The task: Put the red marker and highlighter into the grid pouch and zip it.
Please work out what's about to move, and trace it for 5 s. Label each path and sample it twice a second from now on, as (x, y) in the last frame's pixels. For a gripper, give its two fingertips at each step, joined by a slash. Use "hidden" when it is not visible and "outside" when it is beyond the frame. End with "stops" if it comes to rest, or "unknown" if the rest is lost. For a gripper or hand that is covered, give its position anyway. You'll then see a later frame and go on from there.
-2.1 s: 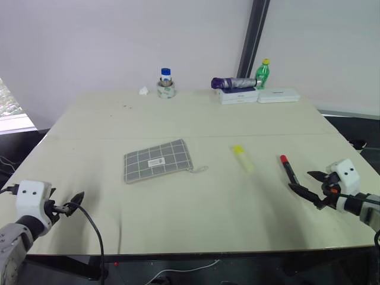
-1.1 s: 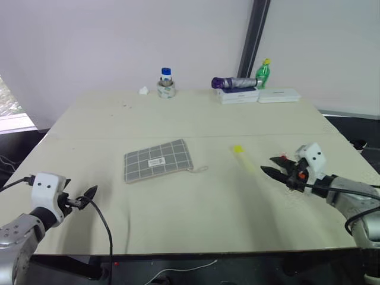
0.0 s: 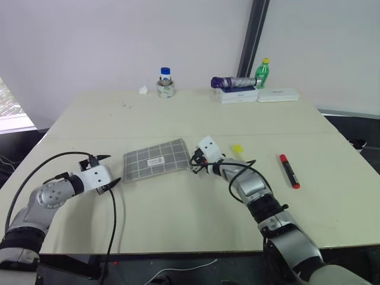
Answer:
gray grid pouch: (158, 160) (156, 160) (156, 159) (166, 156) (170, 163) (170, 164) (170, 163) (169, 162) (166, 164) (161, 166) (159, 161)
red and black marker: (290, 172) (289, 171) (286, 170) (283, 168) stops
left gripper: (111, 156)/(121, 178) (132, 155)/(137, 179) (144, 167)/(146, 179) (157, 169)/(158, 172) (157, 169)/(165, 185) (119, 167)/(125, 183) (131, 162)/(134, 182) (142, 158)/(144, 183) (147, 161)/(145, 187) (148, 173)/(149, 185) (145, 170)/(144, 175)
right gripper: (192, 163)/(194, 159) (188, 164)/(189, 161) (188, 163)/(190, 160) (195, 157)/(197, 153) (198, 157)/(199, 153) (199, 159)/(200, 154) (197, 158)/(198, 154) (194, 158)/(196, 155) (192, 160)/(194, 157) (191, 162)/(193, 157) (192, 158)/(197, 149)

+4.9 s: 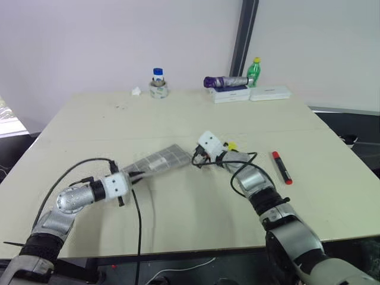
gray grid pouch: (157, 163) (164, 156) (169, 153) (174, 152) (182, 151) (187, 149) (185, 145) (182, 144) (181, 143) (184, 144) (186, 144)
yellow highlighter: (238, 157) hidden hidden hidden (238, 157) (238, 157) (239, 157) (241, 158) (240, 157) (228, 152) (218, 148)
left gripper: (145, 172)/(143, 178) (146, 164)/(149, 167) (150, 160)/(154, 163) (155, 160)/(159, 163) (163, 160)/(166, 163) (167, 159)/(170, 162) (166, 156)/(168, 160) (162, 155)/(164, 159) (161, 154)/(163, 159) (165, 155)/(166, 159) (169, 155)/(169, 160)
right gripper: (192, 159)/(195, 150) (194, 154)/(202, 145) (196, 149)/(205, 142) (193, 148)/(196, 146) (176, 162)/(178, 160) (167, 176)/(170, 168) (185, 174)/(190, 162) (220, 168)/(226, 162) (240, 164)/(245, 160) (230, 161)/(236, 154) (222, 158)/(229, 150)

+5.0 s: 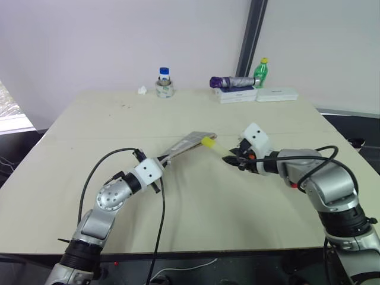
gray grid pouch: (186, 144) (191, 154) (195, 166) (199, 166) (200, 148) (206, 150) (206, 153) (207, 157) (209, 161) (209, 167) (216, 148)
yellow highlighter: (218, 148) (216, 160) (202, 180) (205, 170) (205, 148) (211, 150) (211, 150) hidden hidden hidden hidden
red and black marker: (289, 171) (289, 171) (289, 171) (290, 172) (290, 172) (290, 172) (263, 162) (240, 166) (229, 168) (215, 170) hidden
left gripper: (169, 155)/(169, 160) (176, 161)/(175, 166) (184, 175)/(180, 182) (182, 173)/(179, 179) (179, 157)/(180, 162) (184, 158)/(186, 163) (185, 160)/(186, 165) (188, 163)/(187, 169) (193, 168)/(191, 174) (199, 176)/(197, 182) (199, 154)/(199, 157)
right gripper: (222, 158)/(229, 150) (221, 168)/(227, 159) (210, 184)/(213, 172) (216, 173)/(223, 154) (273, 173)/(283, 162) (290, 182)/(295, 167) (270, 173)/(275, 168) (250, 176)/(255, 169) (241, 179)/(245, 168) (227, 185)/(230, 168) (224, 165)/(235, 140)

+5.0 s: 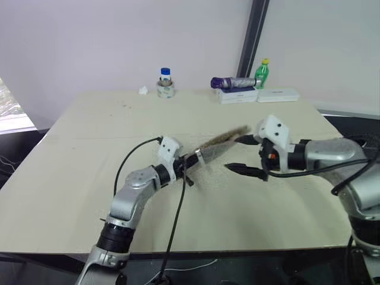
gray grid pouch: (216, 148) (217, 143) (215, 144) (210, 148) (203, 152) (204, 154) (206, 156) (204, 157) (199, 154) (190, 153) (186, 161)
left gripper: (199, 154)/(199, 157) (204, 147)/(204, 150) (203, 148)/(203, 150) (197, 152)/(198, 154) (191, 154)/(192, 156) (191, 155)/(193, 157) (192, 156)/(193, 158) (188, 157)/(190, 159) (180, 155)/(183, 157) (161, 154)/(170, 161) (142, 158)/(160, 171)
right gripper: (224, 165)/(235, 140) (199, 156)/(214, 141) (207, 147)/(210, 144) (219, 141)/(221, 139) (229, 139)/(231, 137) (230, 140)/(232, 138) (230, 140)/(233, 138) (243, 139)/(245, 137) (244, 147)/(251, 141) (239, 165)/(252, 152) (246, 171)/(258, 157)

